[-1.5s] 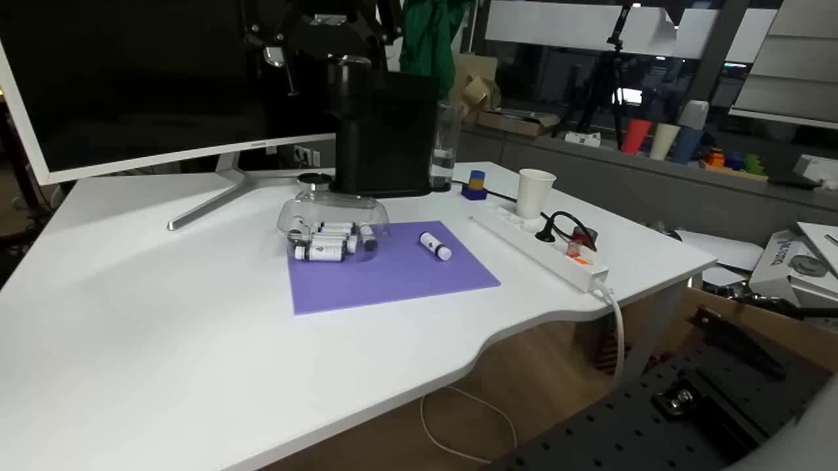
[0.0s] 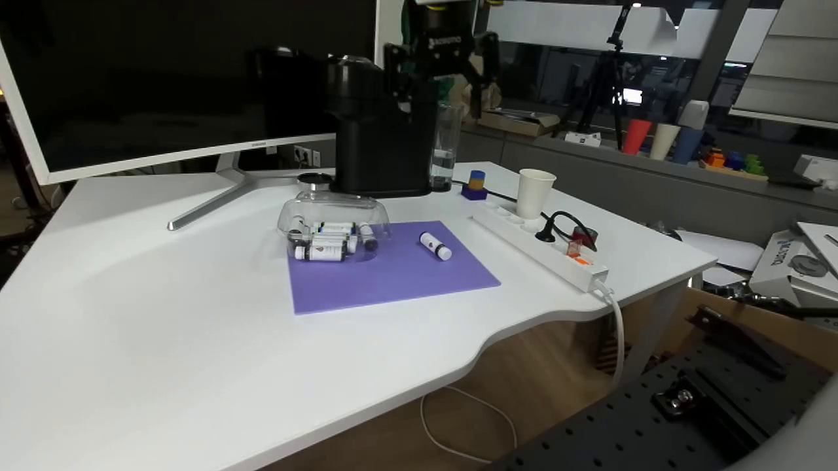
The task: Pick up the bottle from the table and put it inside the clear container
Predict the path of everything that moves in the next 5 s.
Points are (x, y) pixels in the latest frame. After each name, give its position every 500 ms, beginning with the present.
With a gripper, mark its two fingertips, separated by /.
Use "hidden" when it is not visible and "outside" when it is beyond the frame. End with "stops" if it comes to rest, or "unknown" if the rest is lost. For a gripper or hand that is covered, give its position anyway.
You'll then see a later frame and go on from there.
small white bottle: (435, 246) (435, 246) (435, 246) (435, 246) (435, 246) (435, 246) (436, 246) (434, 249) (436, 223) (416, 184) (390, 188)
gripper: (471, 115)/(415, 126) (525, 142)/(470, 149) (529, 150)/(481, 159) (514, 175)/(479, 183) (486, 207)/(454, 217) (454, 226)/(418, 237) (437, 234)/(418, 240) (432, 245)/(420, 247) (435, 216)/(422, 218) (414, 179)/(402, 181) (387, 185)/(376, 187)

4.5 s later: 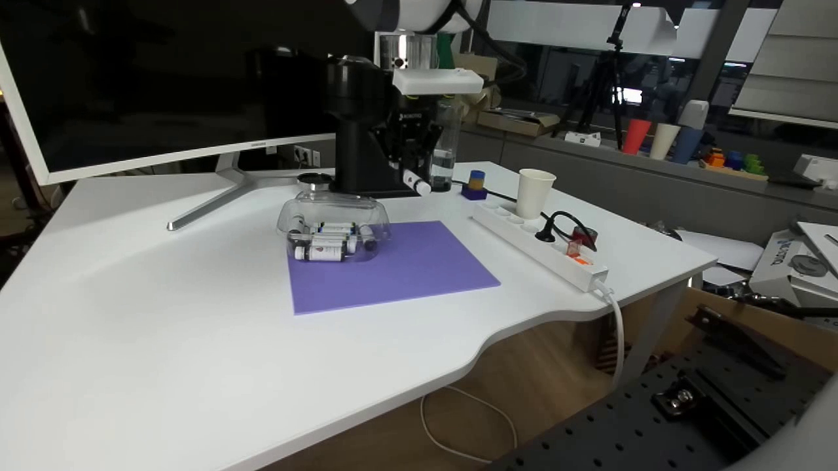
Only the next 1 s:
small white bottle: (415, 182) (389, 190) (365, 207)
gripper: (412, 178)/(400, 180) (386, 187)/(374, 189) (361, 204)/(349, 207)

